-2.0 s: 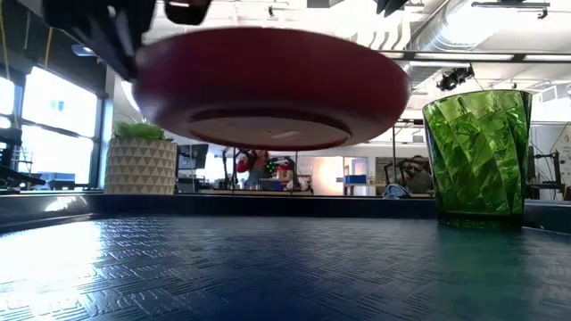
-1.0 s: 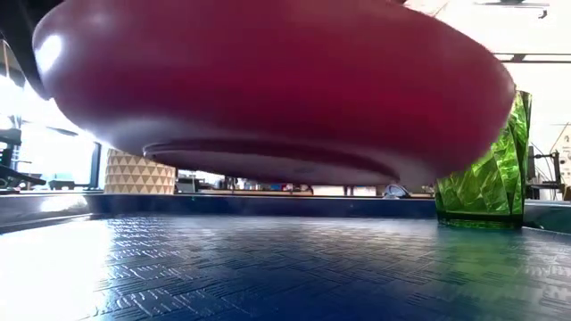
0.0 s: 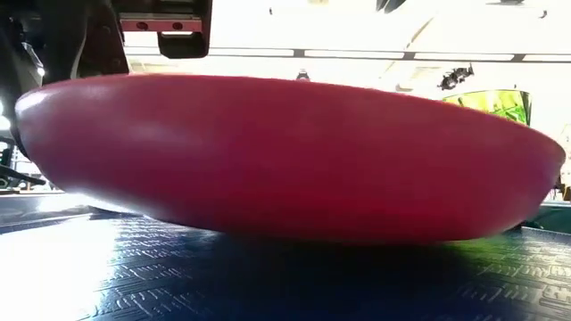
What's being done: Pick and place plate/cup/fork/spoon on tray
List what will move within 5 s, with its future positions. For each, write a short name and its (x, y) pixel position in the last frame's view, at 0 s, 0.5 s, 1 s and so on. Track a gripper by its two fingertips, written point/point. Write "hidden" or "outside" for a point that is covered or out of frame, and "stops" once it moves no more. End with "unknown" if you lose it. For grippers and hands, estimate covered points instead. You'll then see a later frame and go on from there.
red plate: (290, 159) (294, 202) stops
robot's left gripper: (42, 152)/(31, 153) (64, 155)/(36, 159) (101, 108)/(76, 112) (205, 81)/(195, 82) (223, 70)/(221, 70) (218, 74)/(219, 72) (219, 79)/(220, 78) stops
robot's right gripper: (377, 14)/(382, 18) (377, 14)/(382, 18) (383, 16)/(389, 19) (402, 54)/(408, 56) (432, 117)/(439, 117) (452, 158)/(458, 158) (463, 174)/(471, 174) (486, 194)/(498, 191) (483, 203)/(496, 201) (490, 214)/(499, 212) (492, 213)/(494, 212)

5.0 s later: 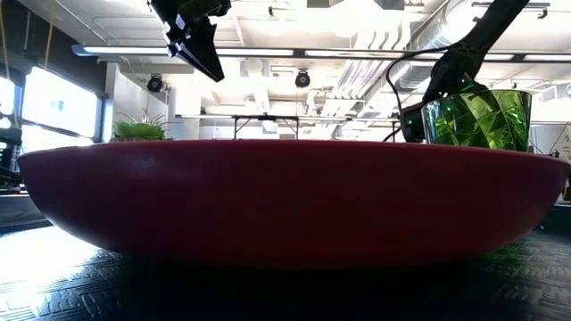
wooden-handled fork: hidden hidden hidden (397, 134) (368, 114) hidden hidden hidden hidden hidden hidden
robot's left gripper: (221, 80)/(222, 79) (221, 80)/(223, 79) (220, 81)/(223, 79) (220, 81)/(223, 79) (219, 83)/(222, 82) (219, 84)/(221, 83) (214, 87)/(216, 86) stops
robot's right gripper: (492, 213)/(494, 212) (478, 198)/(481, 198) (448, 166)/(450, 166) (392, 132)/(395, 134) (364, 105)/(366, 106) (330, 131)/(332, 132) (321, 176)/(324, 176) (327, 205)/(330, 205) (324, 206)/(332, 206) (320, 206)/(329, 206) (317, 205)/(326, 206)

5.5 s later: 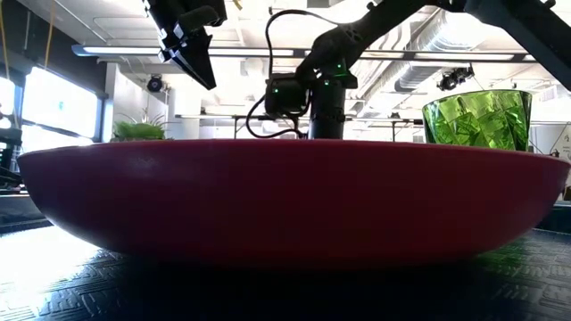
robot's left gripper: (212, 88)/(214, 87) (212, 88)/(214, 87) (212, 88)/(214, 87) (208, 90)/(213, 88) (215, 87)/(222, 82) (237, 72)/(248, 62) (260, 97)/(273, 88) (293, 138)/(306, 129) (311, 150)/(325, 142) (305, 182)/(321, 177) (310, 199)/(326, 194)
robot's right gripper: (315, 205)/(324, 206) (312, 204)/(328, 206) (310, 202)/(328, 205) (305, 177)/(321, 181) (298, 108)/(312, 112) (311, 54)/(322, 59) (335, 30)/(345, 36) (344, 33)/(354, 37) stops

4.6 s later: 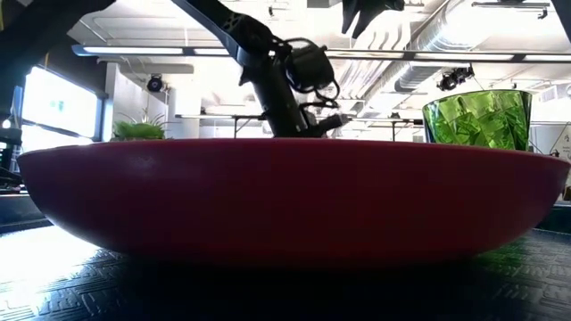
wooden-handled fork: hidden hidden hidden hidden hidden hidden hidden (275, 149) (227, 117) (181, 93) (116, 70)
robot's left gripper: (306, 187)/(321, 182) (309, 199)/(325, 194) (309, 213)/(325, 209) (300, 215)/(308, 215) (303, 217)/(307, 217) (301, 204)/(304, 203) (301, 197)/(305, 196) (290, 160)/(294, 160) (239, 119)/(243, 118) (193, 102)/(198, 101) (141, 86)/(148, 83)

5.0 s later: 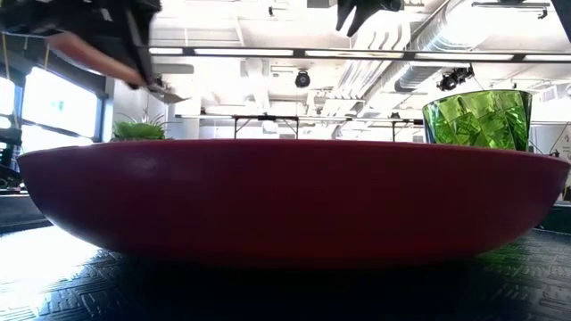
red plate: (294, 202) (294, 202) (294, 202) (294, 202) (294, 202) (294, 202) (294, 202) (302, 203) (309, 203) stops
wooden-handled fork: (116, 70) (52, 122) (46, 150) (43, 167) hidden (49, 199) (55, 220) (64, 222) stops
robot's left gripper: (141, 86)/(148, 83) (69, 130)/(78, 128) (65, 173)/(76, 170) (36, 169)/(46, 166) (24, 187)/(36, 184) (52, 206)/(64, 203) (56, 228)/(68, 225) (62, 230)/(75, 228) (52, 231)/(81, 226) (45, 229)/(75, 224) (43, 204)/(72, 199)

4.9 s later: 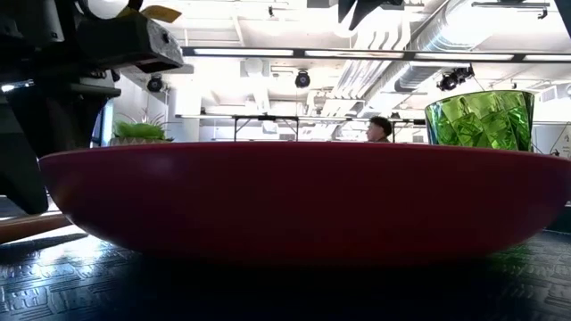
robot's left gripper: (42, 210)/(71, 206) (48, 157)/(73, 153) (91, 68)/(107, 61) (161, 17)/(170, 8) (172, 26)/(180, 21) (171, 34)/(178, 30) (163, 26)/(167, 23) (156, 18)/(158, 15) stops
robot's right gripper: (340, 23)/(350, 29) (340, 22)/(349, 29) (342, 11)/(350, 20) (358, 15)/(364, 22) (400, 48)/(409, 52) (410, 77)/(423, 80) (377, 103)/(397, 109) (374, 145)/(395, 146) (382, 181)/(403, 179) (380, 197)/(402, 194) (384, 211)/(405, 210)

